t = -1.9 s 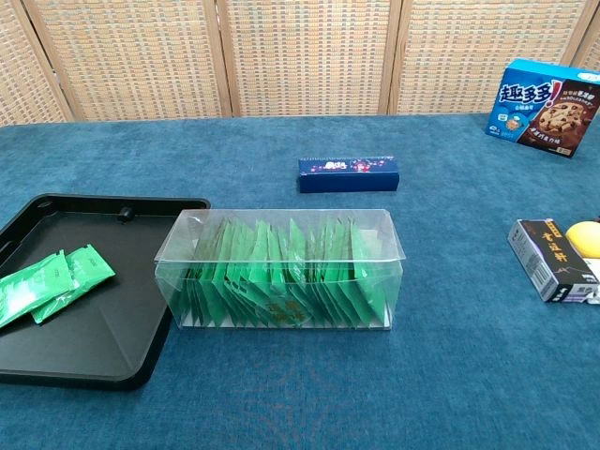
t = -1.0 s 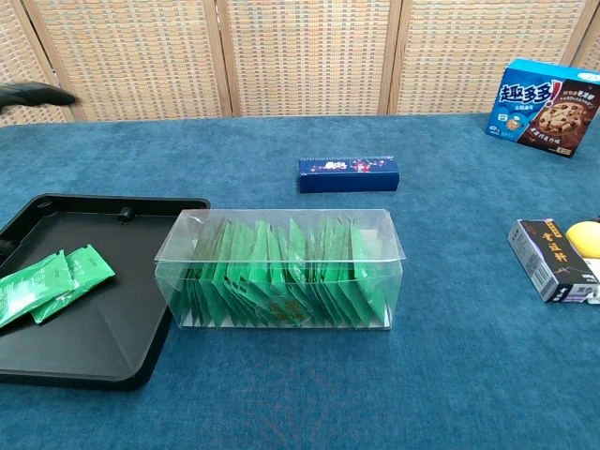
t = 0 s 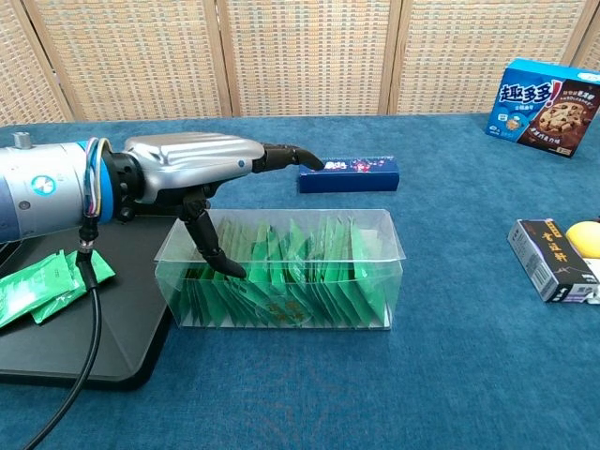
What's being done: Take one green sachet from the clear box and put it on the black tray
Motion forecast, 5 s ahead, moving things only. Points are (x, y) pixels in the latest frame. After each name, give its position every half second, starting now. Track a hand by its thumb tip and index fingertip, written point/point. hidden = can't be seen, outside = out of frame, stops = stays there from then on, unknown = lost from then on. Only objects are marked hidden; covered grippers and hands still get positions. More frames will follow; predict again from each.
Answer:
clear plastic box with hinged lid: (280, 268) (280, 266) (280, 262) (281, 239) (281, 234) (281, 232) (281, 234) (281, 235) (281, 235) (282, 250) (282, 250)
silver and black robot hand: (245, 275)/(323, 168) (259, 262)/(326, 173) (260, 217)/(316, 140) (242, 166)/(285, 111) (219, 169)/(254, 136) (210, 169)/(236, 167) (210, 175)/(224, 191) (210, 176)/(230, 194) (198, 158)/(232, 142) (184, 125)/(220, 100) (216, 139)/(238, 134)

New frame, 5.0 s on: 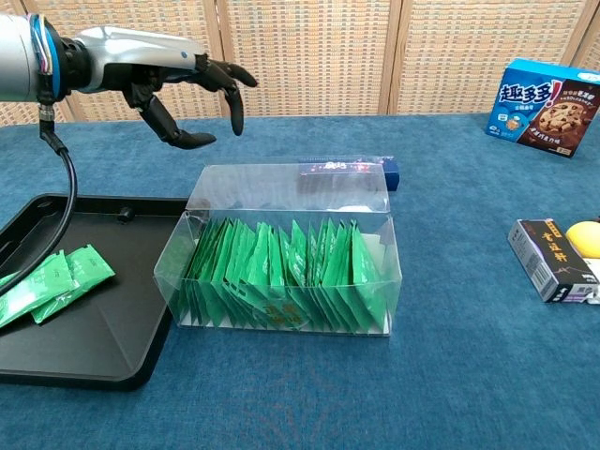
silver and black robot hand: (216, 139)/(238, 134) (267, 191)/(284, 189) (296, 233)/(311, 232) (300, 250)/(315, 249) (294, 254)/(308, 254) (286, 254)/(300, 252) (280, 255)/(296, 250) (283, 259)/(300, 254) (288, 262)/(305, 258) (295, 257)/(303, 256) (298, 249)/(304, 253)

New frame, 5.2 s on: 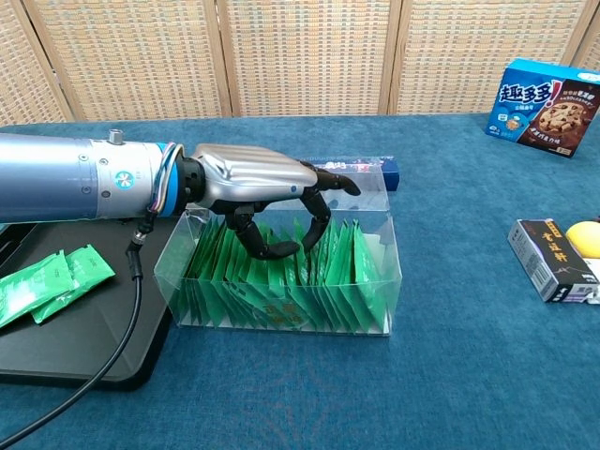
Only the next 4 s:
green sachet: (307, 270) (307, 260) (308, 232) (297, 172) (224, 133) (47, 157) (25, 233) (52, 278) (52, 278)
silver and black robot hand: (299, 246)/(305, 251) (304, 231)/(309, 233) (308, 192)/(314, 191) (298, 126)/(306, 122) (220, 86)/(228, 80) (42, 112)/(50, 111) (0, 174)/(11, 158) (0, 141)/(19, 77) outside

